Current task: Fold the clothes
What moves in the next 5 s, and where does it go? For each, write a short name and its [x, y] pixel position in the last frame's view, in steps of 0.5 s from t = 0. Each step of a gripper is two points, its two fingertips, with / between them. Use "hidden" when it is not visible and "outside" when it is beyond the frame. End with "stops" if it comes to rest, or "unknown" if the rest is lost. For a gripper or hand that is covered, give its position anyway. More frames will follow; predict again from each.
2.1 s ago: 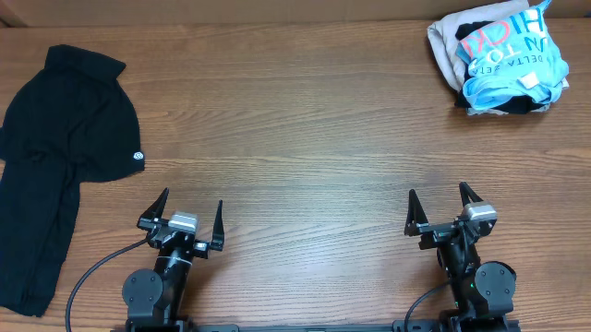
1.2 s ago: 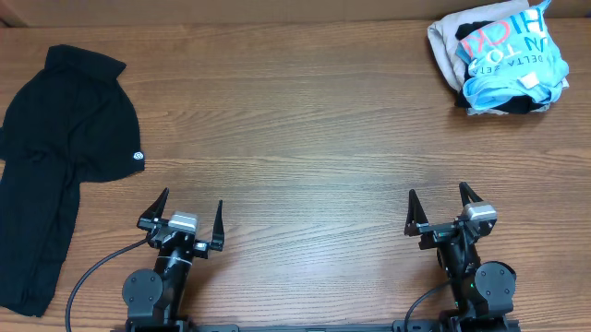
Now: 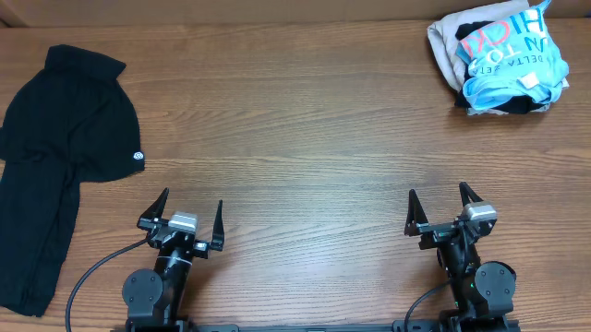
black t-shirt: [57, 159] [57, 159] [57, 159] [57, 159] [57, 159] [57, 159] [57, 159] [57, 159] [124, 158] [224, 158] [273, 157]
robot's left gripper: [169, 190]/[219, 200] [166, 190]/[216, 199] [164, 189]/[215, 198] [151, 185]/[206, 193] [146, 145]/[202, 151] [165, 134]/[212, 134] [127, 153]/[170, 146] [141, 155]/[155, 152] [202, 144]/[202, 144] [344, 144]/[344, 144] [376, 167]/[409, 197]
robot's right gripper: [412, 191]/[461, 184] [412, 191]/[461, 184] [414, 189]/[463, 182] [427, 179]/[481, 169] [419, 145]/[471, 142] [398, 133]/[443, 135] [392, 137]/[429, 139] [394, 136]/[428, 137] [394, 131]/[427, 133] [432, 127]/[465, 138] [483, 115]/[515, 136]

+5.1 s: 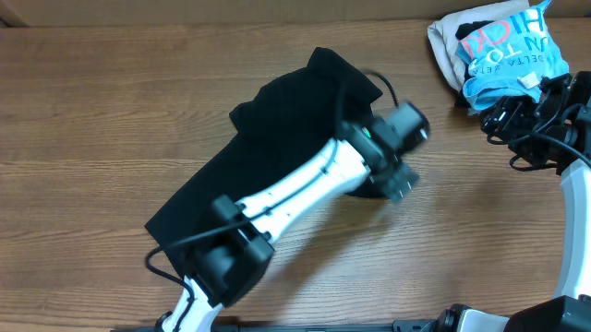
black t-shirt: [279, 157] [279, 157] [279, 157] [279, 157] [278, 153] [270, 144] [266, 140] stops
robot's left gripper: [367, 159]/[403, 187] [235, 90]/[275, 92] [216, 121]/[240, 116] [229, 116]/[238, 115] [232, 93]/[232, 93] outside [151, 37]/[197, 35] [150, 72]/[197, 66] [159, 183]/[202, 169] [168, 214]/[203, 201] [178, 219]/[197, 214]
robot's right gripper: [481, 116]/[513, 137] [426, 119]/[459, 130] [410, 122]/[444, 131] [411, 121]/[444, 130] [412, 120]/[445, 128] [413, 119]/[446, 128] [412, 120]/[446, 129] [412, 130]/[445, 140] [411, 134]/[445, 143] stops

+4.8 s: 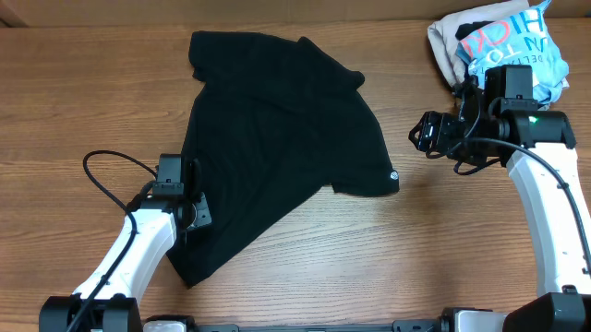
black t-shirt: [266, 141] [266, 141] [252, 144] [234, 150] [220, 155] stops
robot's left gripper: [176, 219]/[199, 212] [184, 217]/[184, 217] [89, 174]/[90, 174] [50, 191]/[84, 159] [110, 185]/[147, 155] [169, 223]/[209, 201] [175, 281]/[208, 248] [157, 303]/[170, 264] [166, 312]/[169, 282] [161, 296]/[162, 289] [161, 252]/[161, 252]
robot's right gripper: [411, 137]/[445, 146] [411, 136]/[445, 145] [411, 136]/[445, 145] [411, 130]/[446, 138] [367, 150]/[402, 151] [353, 169]/[385, 169] [352, 183]/[384, 182] [352, 181]/[384, 180] [352, 182]/[384, 181] [353, 182]/[385, 181] [353, 182]/[380, 181]

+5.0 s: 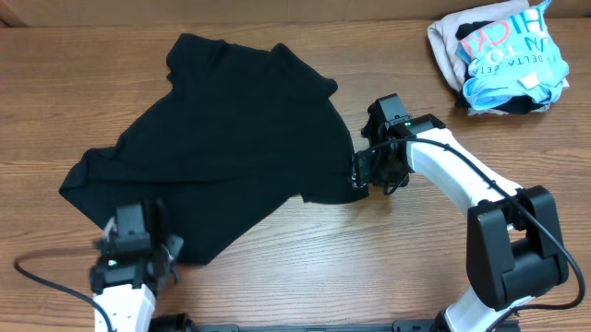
black t-shirt: [221, 152] [223, 148] [227, 141] [238, 131] [249, 134] [260, 147] [267, 69] [283, 50] [289, 75] [289, 105] [291, 138]
robot's left gripper: [161, 252]/[161, 252] [151, 224]/[152, 224] [145, 209]/[145, 209] [51, 138]/[51, 137] outside [37, 105]/[37, 105] [65, 5]/[65, 5] outside [116, 94]/[116, 94] [128, 141]/[128, 141] [156, 207]/[156, 207]
robot's right gripper: [353, 182]/[380, 181] [351, 199]/[369, 198] [373, 183]/[373, 183] [444, 81]/[445, 81] [513, 56]/[513, 56] [530, 73]/[530, 73] outside outside [449, 65]/[449, 65] [455, 106]/[456, 106] [447, 204]/[448, 204]

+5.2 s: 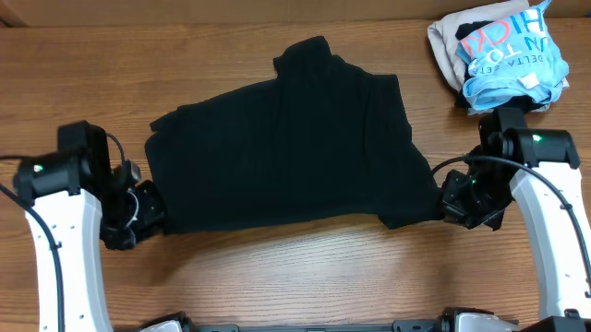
black t-shirt: [293, 152] [288, 146] [284, 139] [282, 136] [282, 136] [282, 136] [282, 136] [282, 136] [279, 135] [276, 135] [294, 148]
robot's left gripper: [164, 228]/[165, 228] [170, 225]/[170, 224] [146, 183]/[146, 183] [136, 183]/[166, 158] [125, 191]/[165, 161] [153, 226]/[186, 199] [156, 228]/[177, 210] [163, 219]/[164, 218] [150, 225]/[150, 225] [135, 209]/[135, 208] [138, 220]/[138, 220]
robot's right gripper: [445, 219]/[445, 219] [440, 162]/[440, 162] [392, 110]/[393, 111] [373, 103]/[405, 107] [386, 111]/[428, 120] [393, 125]/[428, 132] [395, 124]/[427, 130] [396, 129]/[423, 134] [389, 142]/[413, 146] [390, 145]/[402, 146] [430, 185]/[430, 185]

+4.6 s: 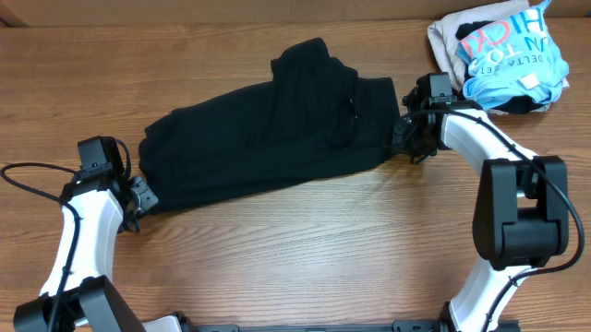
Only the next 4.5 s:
black t-shirt: [276, 135] [299, 151] [321, 168] [326, 172] [326, 172] [326, 172] [326, 172] [326, 172] [318, 169] [316, 169]
robot's left gripper: [135, 211]/[136, 211] [138, 225]/[138, 225] [119, 239]/[142, 224] [119, 183]/[158, 166] [157, 143]/[190, 136] [172, 136]/[204, 135] [185, 144]/[211, 146] [197, 145]/[198, 145] [183, 122]/[183, 122] [183, 127]/[183, 127]
robot's right gripper: [396, 147]/[397, 147] [442, 194]/[442, 194] [462, 207]/[465, 210] [454, 158]/[483, 177] [395, 83]/[438, 86] [401, 86]/[430, 88] [402, 90]/[429, 92] [405, 87]/[429, 89] [387, 65]/[418, 65] [366, 83]/[395, 81]

